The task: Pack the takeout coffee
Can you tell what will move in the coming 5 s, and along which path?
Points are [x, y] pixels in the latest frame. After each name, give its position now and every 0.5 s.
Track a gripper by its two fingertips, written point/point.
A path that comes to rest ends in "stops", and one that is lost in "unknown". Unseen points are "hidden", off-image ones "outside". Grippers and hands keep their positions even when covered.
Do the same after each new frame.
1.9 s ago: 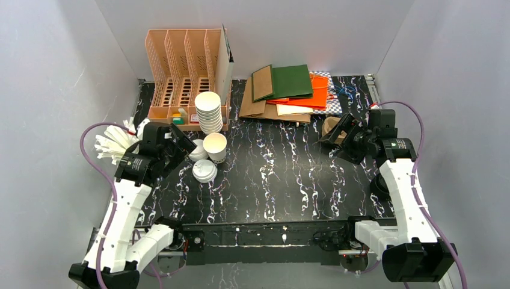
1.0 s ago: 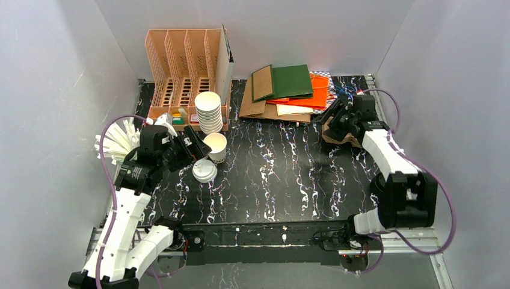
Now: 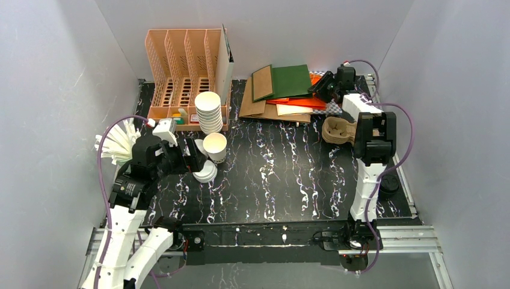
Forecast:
green paper bag: [282, 83] [278, 85] [279, 86] [279, 86] [279, 86] [277, 92] [283, 105] [298, 126] [310, 145] [315, 151] [319, 151]
robot's left gripper: [182, 158]/[206, 156] [187, 156]/[209, 157] [193, 146]/[213, 147] [196, 144]/[215, 143] [195, 143]/[214, 143] [195, 143]/[215, 143] [207, 133]/[229, 135] [257, 133]/[282, 138] [273, 146]/[293, 149] [271, 152]/[292, 155] [281, 152]/[298, 154]
robot's right gripper: [310, 89]/[316, 94] [310, 94]/[310, 94] [316, 108]/[316, 108] [308, 92]/[315, 97] [303, 86]/[311, 93] [301, 91]/[301, 91] [307, 96]/[307, 96] [318, 124]/[318, 124] [324, 138]/[324, 138] [329, 144]/[329, 144] [329, 146]/[329, 146]

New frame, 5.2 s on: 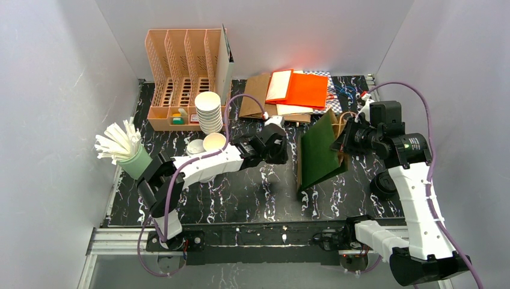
green paper bag: [320, 152] [321, 154] [320, 155] [318, 157] [313, 159] [311, 157] [307, 154] [290, 159] stops
robot's left gripper: [280, 157]/[286, 157] [265, 166]/[282, 166] [289, 156]/[304, 156] [293, 160]/[295, 161] [279, 165]/[280, 164] [273, 166]/[282, 164] [267, 158]/[283, 157] [263, 158]/[279, 157] [255, 144]/[272, 141] [263, 134]/[287, 128] [269, 142]/[294, 137]
robot's right gripper: [332, 146]/[332, 146] [335, 146]/[335, 146] [332, 146]/[332, 146] [333, 146]/[333, 146] [336, 148]/[336, 148] [327, 142]/[327, 142] [319, 138]/[319, 138] [290, 144]/[301, 144] [280, 135]/[293, 133] [296, 124]/[317, 123] [298, 133]/[316, 131]

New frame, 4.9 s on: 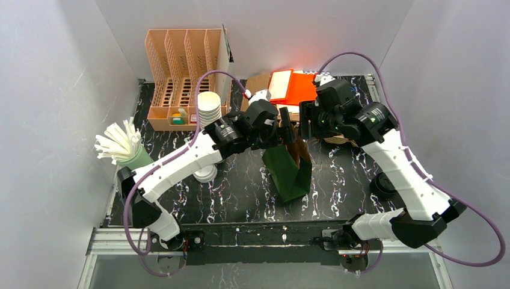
green paper bag: [288, 161] [288, 161] [296, 150] [298, 150] [300, 156] stops
robot's left gripper: [270, 142]/[295, 136] [266, 143]/[287, 138] [259, 137]/[262, 137] [253, 134]/[255, 134] [267, 135]/[285, 134] [272, 129]/[292, 127] [306, 122]/[307, 122] [296, 136]/[300, 135] [285, 133]/[296, 132] [278, 132]/[291, 132] [279, 137]/[285, 137]
robot's right gripper: [299, 132]/[318, 130] [296, 141]/[312, 138] [317, 136]/[317, 136] [326, 136]/[338, 135] [303, 126]/[320, 125] [301, 122]/[315, 121] [311, 113]/[311, 113] [305, 130]/[305, 130] [298, 140]/[298, 140] [297, 142]/[297, 142] [299, 146]/[299, 146]

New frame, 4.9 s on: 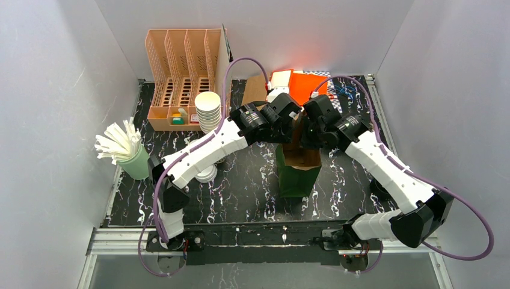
green paper bag: [299, 155] [302, 156] [304, 151] [304, 153] [304, 154] [302, 152] [299, 148] [309, 146] [301, 148] [293, 145] [270, 125]
robot's left gripper: [277, 137]/[287, 137] [277, 137]/[279, 137] [264, 138]/[266, 138] [281, 141]/[283, 141] [284, 135]/[286, 135] [280, 135]/[281, 135] [275, 130]/[276, 130] [272, 135]/[274, 135] [275, 136]/[277, 136] [271, 130]/[272, 130] [248, 108]/[249, 108]
robot's right gripper: [299, 145]/[299, 145] [321, 149]/[321, 149] [340, 139]/[340, 139] [303, 137]/[303, 137] [293, 139]/[293, 139] [296, 162]/[296, 162] [307, 157]/[307, 157] [328, 153]/[328, 153] [297, 159]/[297, 159] [283, 108]/[288, 107] [323, 70]/[334, 71]

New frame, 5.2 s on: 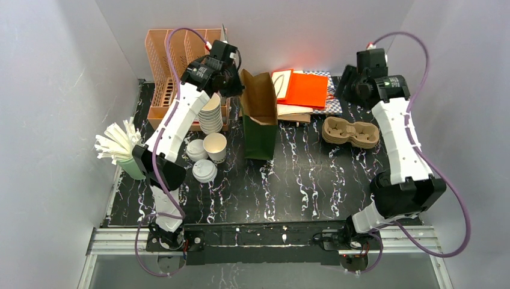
green paper bag: [259, 115] [253, 127] stops
brown pulp cup carrier: [351, 133] [351, 133] [351, 133] [349, 132] [347, 131] [346, 132] [344, 143] stops
robot's left gripper: [241, 92]/[242, 92] [240, 89]/[254, 84] [246, 82]/[262, 78] [295, 98]/[309, 101] [310, 110]/[322, 115] [315, 116]/[327, 121] [330, 135]/[340, 138] [314, 128]/[326, 131] [302, 118]/[315, 122] [299, 120]/[313, 124] [299, 122]/[312, 126]
robot's right gripper: [337, 96]/[355, 102] [341, 134]/[361, 144] [340, 126]/[359, 133] [342, 125]/[356, 130] [344, 127]/[354, 131] [346, 125]/[355, 129] [341, 134]/[356, 140] [323, 133]/[334, 135] [313, 141]/[322, 142] [316, 140]/[321, 140] [321, 135]/[325, 136]

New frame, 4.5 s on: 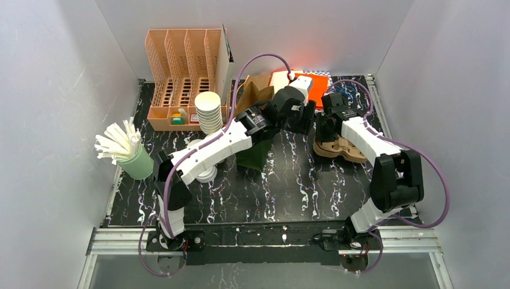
robot's left gripper: [299, 120]/[313, 124] [299, 122]/[312, 126] [303, 126]/[317, 130] [311, 134]/[324, 138] [311, 133]/[324, 137] [310, 133]/[323, 137] [313, 135]/[324, 137] [307, 145]/[317, 147] [307, 145]/[315, 146] [294, 137]/[298, 137] [297, 138]/[301, 138]
robot's right gripper: [317, 139]/[322, 140] [322, 135]/[326, 135] [334, 120]/[340, 120] [341, 130]/[359, 136] [338, 142]/[352, 146] [342, 142]/[352, 145] [342, 140]/[352, 143] [339, 146]/[349, 149] [335, 142]/[347, 146] [316, 141]/[325, 142] [315, 141]/[319, 142]

